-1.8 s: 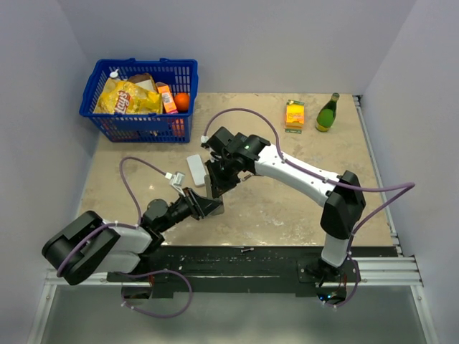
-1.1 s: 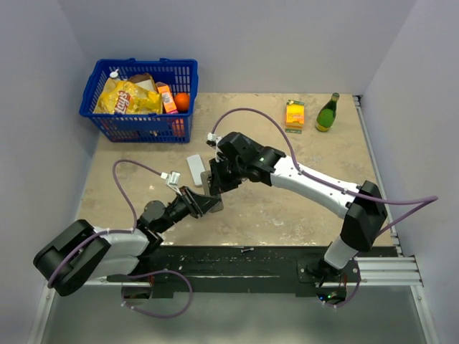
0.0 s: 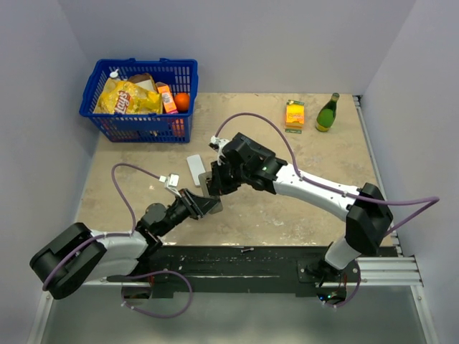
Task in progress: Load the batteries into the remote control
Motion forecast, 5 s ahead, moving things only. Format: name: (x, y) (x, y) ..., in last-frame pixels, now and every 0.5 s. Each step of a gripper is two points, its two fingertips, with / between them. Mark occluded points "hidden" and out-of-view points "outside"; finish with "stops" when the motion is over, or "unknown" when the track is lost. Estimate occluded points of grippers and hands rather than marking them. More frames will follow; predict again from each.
grey remote control: (210, 193) (214, 195) (213, 195) (211, 191) (209, 186) (206, 185) (201, 180) (196, 173) (188, 168) (179, 165) (171, 162)
small battery: hidden hidden hidden hidden (209, 180) (206, 179) (202, 174) (197, 167) (190, 163) (181, 160) (173, 156)
robot's left gripper: (218, 199)/(220, 199) (221, 201)/(223, 201) (220, 200)/(222, 201) (217, 195)/(219, 197) (215, 190)/(217, 192) (211, 188)/(213, 190) (210, 192)/(211, 194) (202, 185)/(206, 187) (180, 168)/(185, 171) (172, 169)/(178, 171) (171, 169)/(177, 171)
robot's right gripper: (210, 192)/(210, 191) (206, 188)/(211, 187) (207, 189)/(210, 188) (193, 188)/(209, 182) (223, 161)/(242, 153) (251, 165)/(267, 160) (257, 168)/(273, 168) (254, 169)/(267, 162) (247, 179)/(251, 165) (249, 182)/(250, 171) (245, 181)/(245, 176)

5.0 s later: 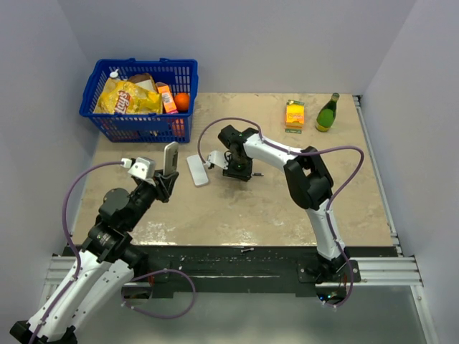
grey remote control: (170, 162) (170, 162) (170, 162) (170, 162) (172, 164) (183, 175) (190, 179) stops
small battery: (172, 156) (172, 156) (172, 156) (172, 156) (174, 158) (184, 169) (190, 173) (191, 173) hidden hidden hidden
robot's left gripper: (171, 169)/(177, 171) (171, 169)/(177, 171) (172, 169)/(177, 171) (172, 169)/(177, 171) (172, 169)/(177, 172) (187, 183)/(191, 185) (195, 184)/(198, 186) stops
robot's right gripper: (245, 181)/(245, 176) (240, 181)/(241, 176) (243, 181)/(244, 175) (244, 179)/(244, 175) (244, 188)/(244, 187) (234, 178)/(235, 177) (204, 172)/(206, 171) (194, 168)/(195, 167) (192, 169)/(194, 167) (189, 171)/(190, 170) (189, 174)/(189, 174)

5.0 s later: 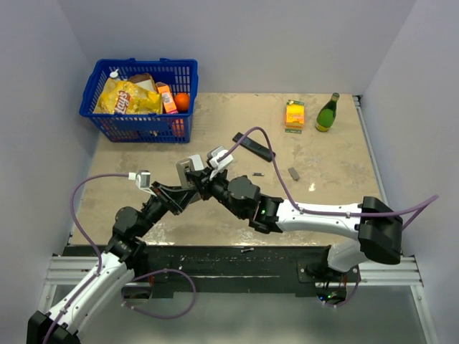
grey remote control: (188, 181) (186, 181) (185, 180) (187, 177) (191, 179) (190, 177) (187, 173) (184, 172) stops
grey battery cover: (293, 173) (293, 173) (293, 173) (293, 173) hidden (293, 173) (293, 173) hidden hidden (282, 173) (282, 174)
robot's left gripper: (194, 186)/(197, 187) (192, 184)/(195, 186) (190, 187)/(194, 189) (192, 182)/(195, 183) (195, 184)/(198, 186) (196, 186)/(200, 188) (189, 176)/(193, 179) (187, 177)/(191, 180) stops
robot's right gripper: (189, 174)/(189, 174) (186, 174)/(187, 174) (189, 184)/(189, 184) (194, 186)/(211, 175) (249, 156)/(276, 152) (286, 171)/(310, 173) (284, 178)/(304, 179) (275, 179)/(289, 179) (263, 167)/(277, 165) (267, 165)/(282, 164) (272, 170)/(287, 169)

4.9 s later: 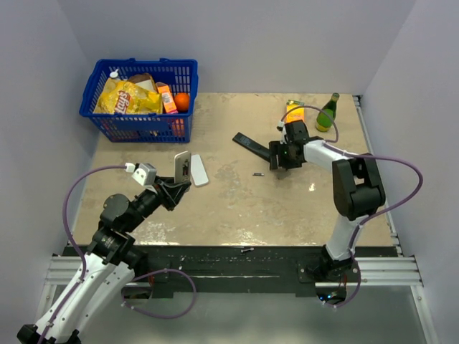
grey remote control: (183, 171) (183, 171) (183, 171) (183, 172) (184, 172) (186, 174) (188, 175) (195, 179) (194, 179) (189, 175) (189, 175)
small battery: (186, 166) (186, 166) (186, 166) (186, 167) (187, 167) (189, 169) (191, 170) (197, 173) (196, 173) hidden hidden
small battery: (184, 167) (184, 167) (184, 167) (185, 167) (186, 168) (187, 169) (189, 170) (195, 174) (194, 173) hidden hidden
grey battery cover: (282, 173) (284, 177) (285, 179) (285, 179) (283, 179) (278, 179) (273, 178) (251, 169) (213, 166) (191, 169) (191, 170)
robot's left gripper: (185, 178)/(190, 181) (185, 177)/(189, 181) (185, 177)/(189, 180) (186, 178)/(190, 181) (186, 178)/(190, 181) (187, 178)/(191, 181) (191, 180)/(195, 183) (198, 185)/(201, 188) (199, 184)/(202, 186) (195, 180)/(198, 183) (195, 181)/(198, 184)
robot's right gripper: (271, 169)/(286, 168) (274, 178)/(289, 177) (274, 174)/(288, 167) (281, 184)/(289, 176) (279, 181)/(284, 175) (278, 182)/(282, 176) (268, 177)/(270, 175) (246, 160)/(249, 158) (210, 161)/(214, 160) (195, 173)/(200, 171) (195, 165)/(200, 163)

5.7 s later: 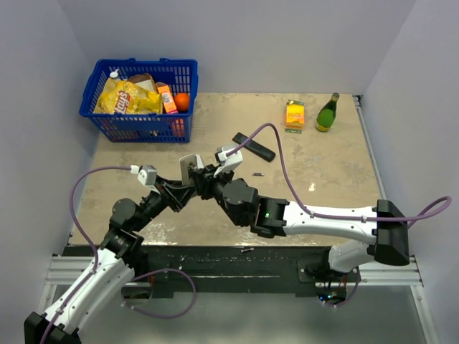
grey remote control: (189, 176) (188, 176) (188, 178) (190, 182) (191, 183) stops
grey battery cover: (191, 171) (189, 171) (189, 171) hidden hidden hidden hidden (193, 179) (193, 179) (193, 180) hidden
robot's left gripper: (194, 181)/(198, 184) (193, 181)/(197, 184) (193, 183)/(196, 186) (196, 186)/(199, 188) (198, 188)/(200, 190) stops
robot's right gripper: (193, 171)/(197, 169) (189, 171)/(194, 169) (188, 172)/(192, 170) (187, 172)/(192, 171) (187, 174)/(194, 172) (186, 175)/(197, 172) (181, 176)/(203, 168) (194, 157)/(212, 147) (190, 174)/(199, 166) (193, 172)/(195, 169) (190, 175)/(207, 163)

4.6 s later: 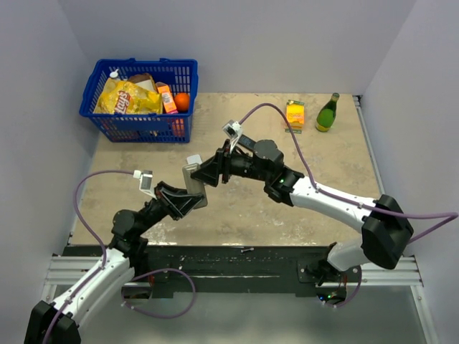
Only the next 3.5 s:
grey remote control: (195, 186) (194, 181) (200, 179) (215, 178) (217, 182) (219, 185) stops
grey battery cover: (194, 180) hidden hidden hidden hidden (217, 181) stops
robot's left gripper: (202, 191)/(203, 194) (199, 186)/(202, 188) (199, 187)/(202, 189) (182, 182)/(199, 185) (147, 168)/(173, 172) (140, 170)/(167, 173) (114, 171)/(143, 169) (86, 181)/(116, 173)
robot's right gripper: (192, 174)/(198, 167) (184, 178)/(203, 166) (184, 179)/(196, 173) (206, 173)/(218, 170) (210, 184)/(221, 179) (212, 181)/(233, 173) (289, 137)/(318, 141) (343, 159)/(371, 169)

